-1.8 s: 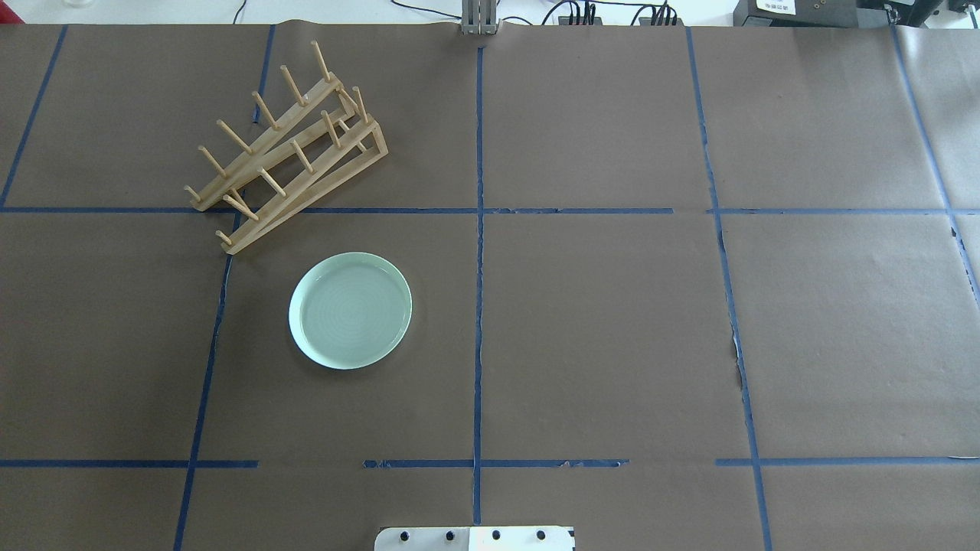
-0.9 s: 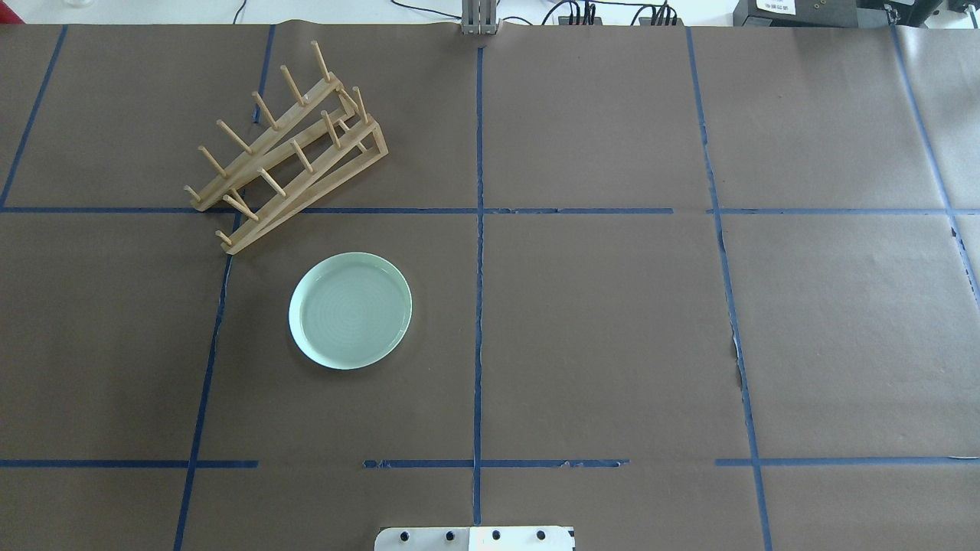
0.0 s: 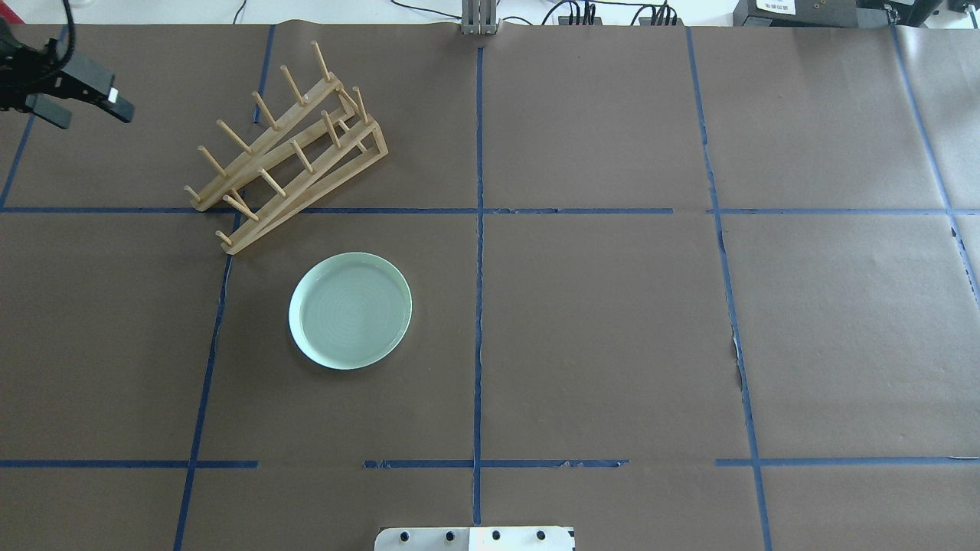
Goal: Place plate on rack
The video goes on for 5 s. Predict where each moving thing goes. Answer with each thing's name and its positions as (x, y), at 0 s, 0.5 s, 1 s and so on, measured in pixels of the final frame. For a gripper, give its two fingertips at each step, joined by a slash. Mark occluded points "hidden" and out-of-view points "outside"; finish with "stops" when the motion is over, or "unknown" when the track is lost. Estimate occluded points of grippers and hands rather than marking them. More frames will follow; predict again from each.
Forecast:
pale green plate: (351, 311) (351, 311) (351, 311) (351, 311) (350, 311) (346, 312) (343, 314) (339, 312) (337, 310) (371, 278) (414, 173)
robot's left gripper: (75, 122)/(134, 117) (270, 177)/(334, 162) (362, 251)/(424, 242) (382, 291)/(438, 284) (385, 301)/(420, 297) (388, 303)/(411, 301) (390, 304)/(404, 303) (387, 305)/(398, 304) (392, 302)/(393, 302) (422, 265)/(423, 264) (453, 116)/(455, 115)

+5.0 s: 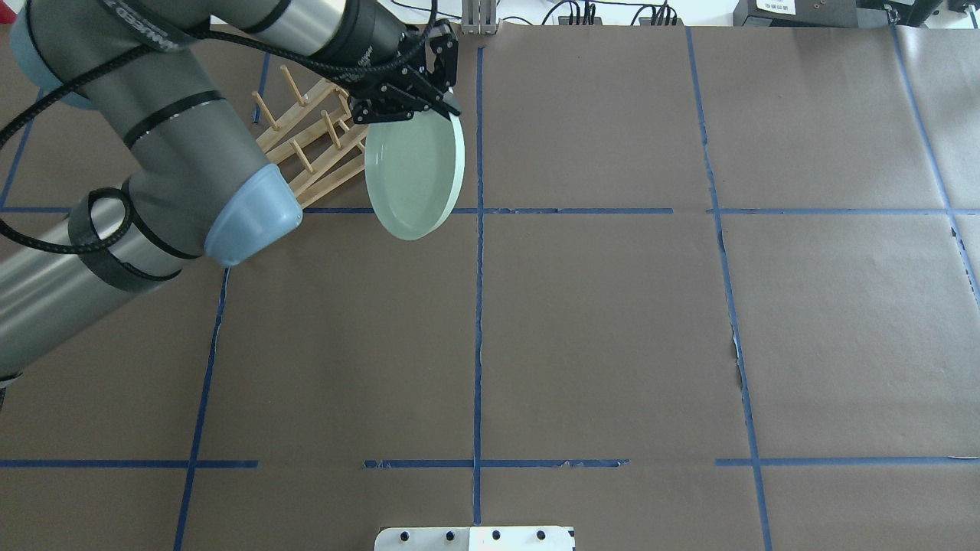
pale green plate: (415, 170) (389, 41) (333, 23) (303, 39) (311, 55) (318, 70) (322, 76) stops
robot's left gripper: (454, 112)/(455, 111) outside outside outside outside (303, 19)/(303, 17) (303, 27)/(303, 19) (296, 50)/(302, 2) (246, 131)/(278, 92) (116, 167)/(173, 159) outside

